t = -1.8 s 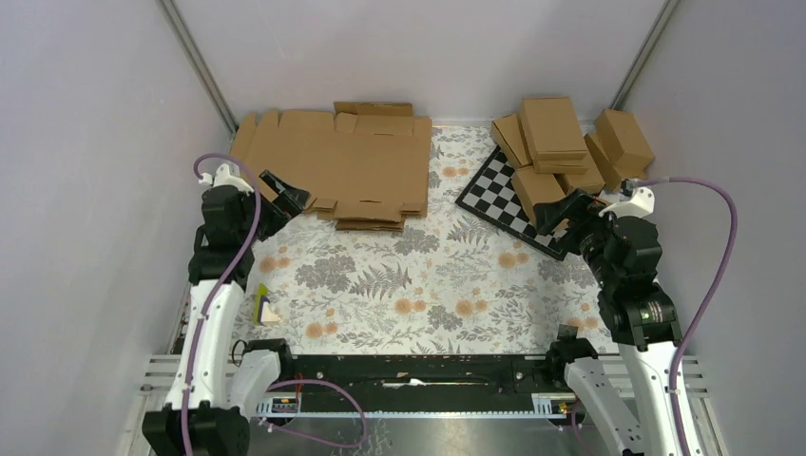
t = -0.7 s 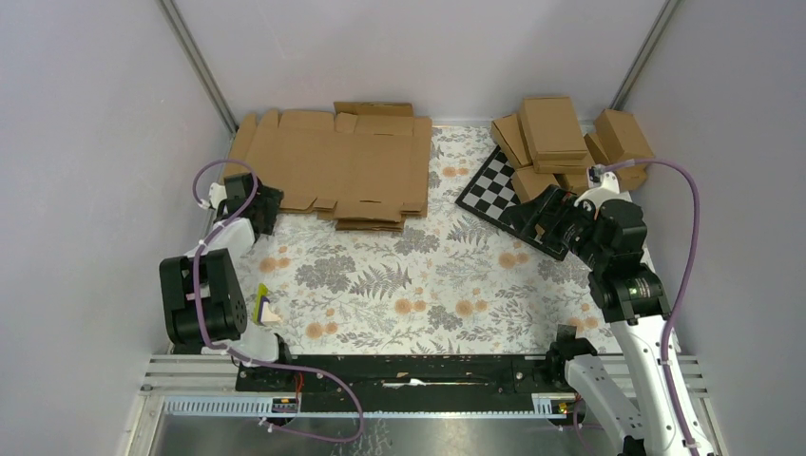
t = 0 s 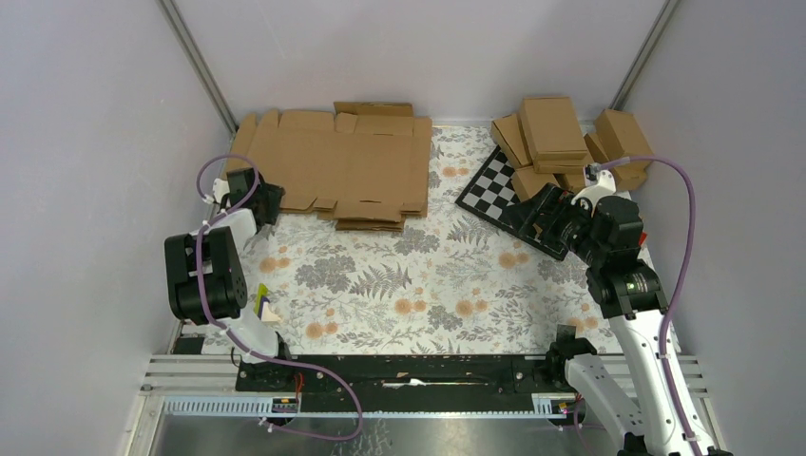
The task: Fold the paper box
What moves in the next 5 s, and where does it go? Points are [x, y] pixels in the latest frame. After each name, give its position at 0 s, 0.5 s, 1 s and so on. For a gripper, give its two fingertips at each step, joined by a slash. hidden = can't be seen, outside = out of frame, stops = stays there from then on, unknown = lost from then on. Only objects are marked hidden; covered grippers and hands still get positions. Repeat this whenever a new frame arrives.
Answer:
large brown cardboard box blank: [338, 164] [338, 164] [338, 164] [339, 162] [340, 161] [343, 159] [347, 156] [350, 176] [353, 197] [355, 206] [360, 206]
robot's left gripper: [277, 207]/[280, 192] [275, 202]/[279, 186] [270, 207]/[272, 190] [271, 202]/[273, 192] [277, 189]/[278, 180] [279, 190]/[280, 185] [283, 176]/[283, 176] [296, 197]/[296, 197] [300, 230]/[300, 230] [292, 235]/[293, 235] [288, 235]/[288, 235]
robot's right gripper: [505, 208]/[534, 216] [505, 208]/[533, 216] [505, 208]/[533, 216] [504, 208]/[533, 216] [504, 208]/[532, 216] [504, 208]/[532, 216] [501, 206]/[528, 216] [481, 219]/[503, 236] [457, 245]/[480, 259] [434, 230]/[448, 242] [413, 225]/[424, 229]

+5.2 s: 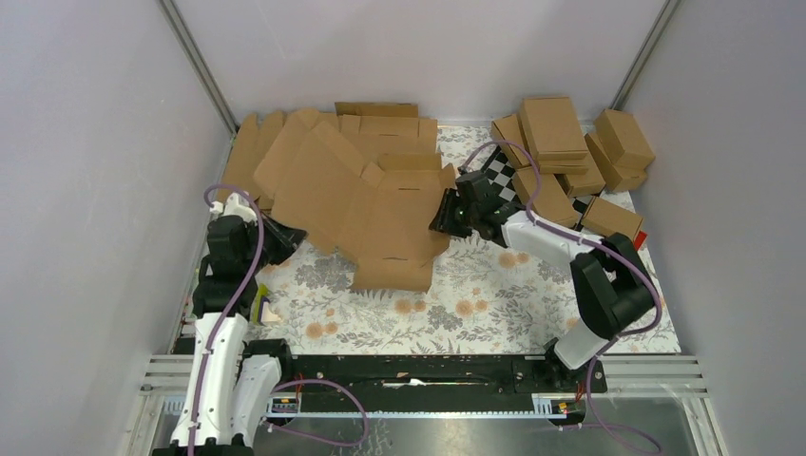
large brown cardboard box blank: [363, 204] [399, 212] [410, 218] [410, 227] [408, 236] [408, 239] [409, 238] [411, 234] [414, 229] [415, 228] [424, 232]
robot's left gripper: [305, 232]/[305, 232] [352, 248]/[352, 248] [360, 257]/[378, 254] [302, 238]/[331, 221] [285, 230]/[309, 207] [305, 256]/[328, 235] [330, 251]/[342, 238] [337, 233]/[341, 230] [352, 221]/[353, 221] stops
robot's right gripper: [431, 226]/[441, 229] [460, 237]/[478, 238] [474, 250]/[496, 250] [495, 250]/[498, 250] [497, 253]/[497, 253] [493, 255]/[494, 255] [491, 255]/[493, 255] [490, 256]/[492, 256] [480, 259]/[498, 259] [474, 264]/[502, 264] [494, 236]/[521, 239]

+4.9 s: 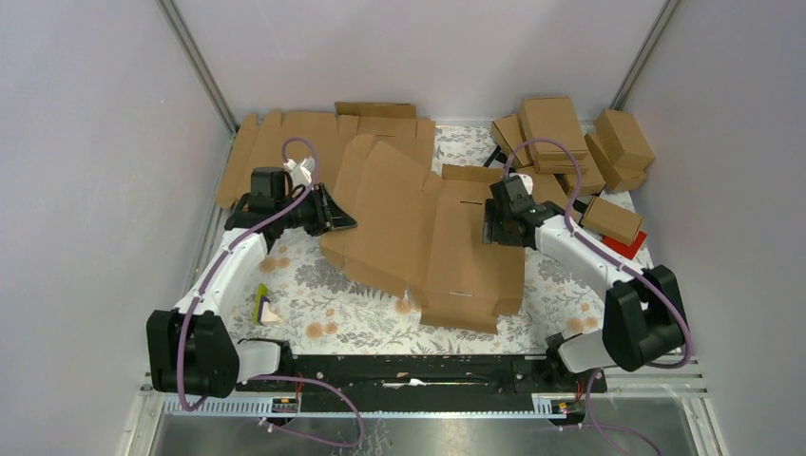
large brown cardboard box blank: [423, 232] [428, 233] [422, 227] [408, 206] [403, 191] [404, 201] [411, 206] [416, 208] [412, 213] [411, 217] [411, 224]
robot's left gripper: [351, 224]/[356, 222] [357, 223]/[359, 221] [357, 222]/[357, 222] [355, 209]/[355, 209] [363, 216]/[363, 216] [358, 239]/[358, 239] [376, 250]/[376, 250] [368, 222]/[382, 227] [360, 205]/[360, 205] [353, 212]/[353, 212] [359, 227]/[359, 227]
robot's right gripper: [491, 238]/[517, 240] [509, 228]/[542, 237] [508, 229]/[512, 231] [486, 205]/[486, 205] [471, 178]/[471, 178] [473, 194]/[473, 194] [478, 194]/[478, 194] [482, 195]/[482, 195] [484, 197]/[484, 197] [485, 207]/[497, 206] [470, 240]/[490, 236]

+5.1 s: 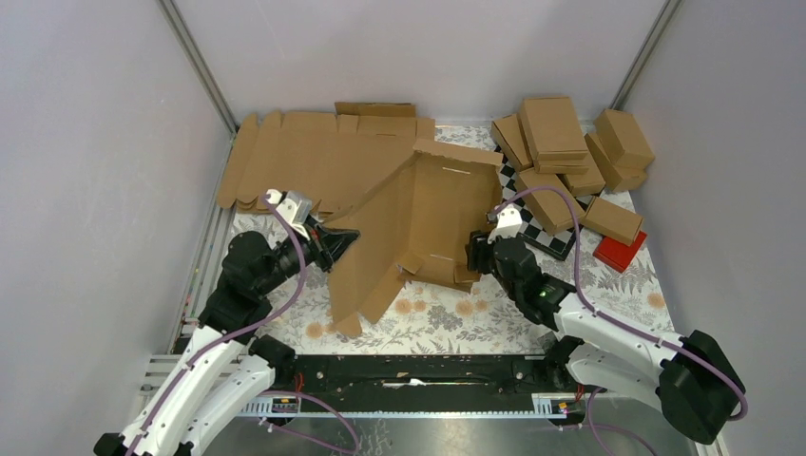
large brown cardboard box blank: [412, 227] [411, 224] [417, 220] [419, 215] [418, 214] [417, 212] [416, 208] [417, 203] [416, 200] [415, 202] [417, 208]
robot's left gripper: [359, 231]/[359, 231] [364, 231]/[364, 231] [371, 222]/[371, 222] [373, 221]/[373, 221] [372, 222]/[372, 222] [372, 222]/[372, 222] [372, 222]/[372, 222] [376, 223]/[376, 223] [376, 224]/[376, 224] [376, 224]/[376, 224] [372, 230]/[372, 231]
robot's right gripper: [466, 245]/[486, 241] [446, 263]/[476, 250] [450, 271]/[480, 259] [457, 266]/[485, 258] [452, 272]/[478, 262] [455, 266]/[483, 258] [460, 251]/[480, 247] [458, 237]/[483, 237] [459, 222]/[484, 226] [458, 220]/[484, 225] [456, 235]/[485, 238]

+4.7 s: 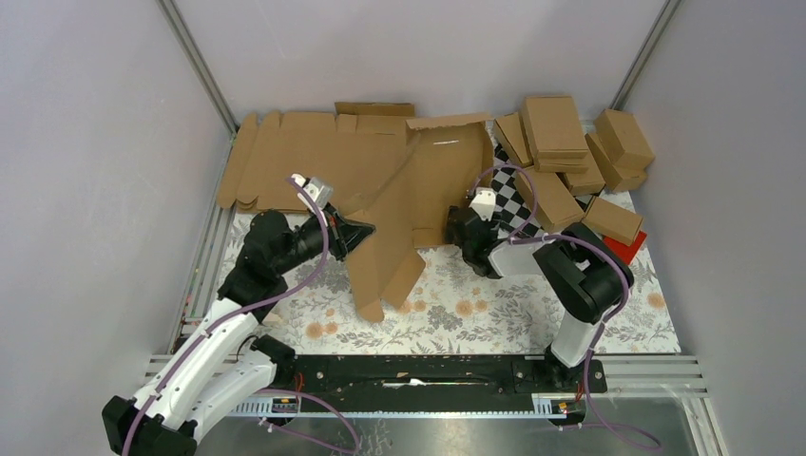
robot's right gripper: [455, 228]/[483, 231] [456, 238]/[486, 241] [463, 248]/[495, 252] [464, 251]/[497, 255] [469, 254]/[499, 254] [458, 250]/[458, 250] [447, 244]/[447, 244] [436, 237]/[444, 235] [396, 256]/[418, 238] [380, 255]/[404, 235] [402, 264]/[429, 245]

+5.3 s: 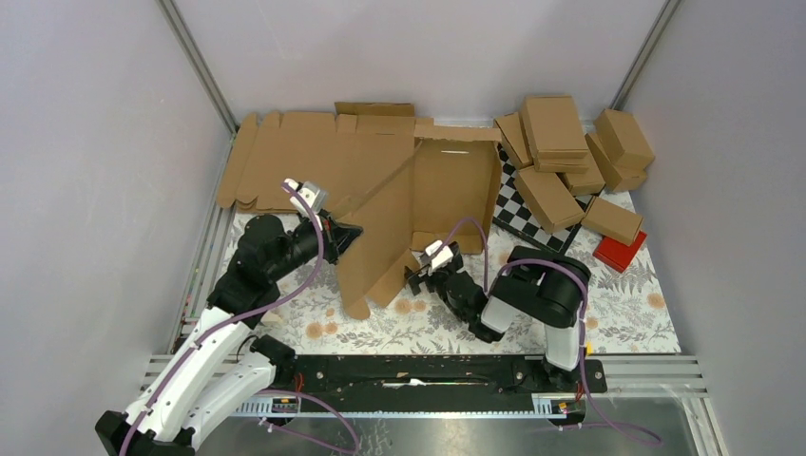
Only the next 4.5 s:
large brown cardboard box blank: [413, 209] [409, 210] [405, 210] [407, 210] [414, 220] [417, 215] [424, 256] [431, 276] stops
robot's left gripper: [362, 228]/[362, 228] [358, 227]/[359, 227] [351, 225]/[351, 225] [355, 218]/[355, 218] [358, 218]/[358, 218] [365, 200]/[365, 200] [369, 215]/[369, 215] [386, 202]/[395, 206] [353, 194]/[391, 204] [336, 274]/[368, 270]
robot's right gripper: [407, 264]/[435, 245] [429, 250]/[462, 239] [474, 223]/[510, 223] [474, 207]/[510, 209] [477, 190]/[503, 194] [482, 205]/[498, 207] [489, 218]/[522, 224] [481, 228]/[513, 232] [477, 222]/[510, 223] [482, 232]/[508, 230]

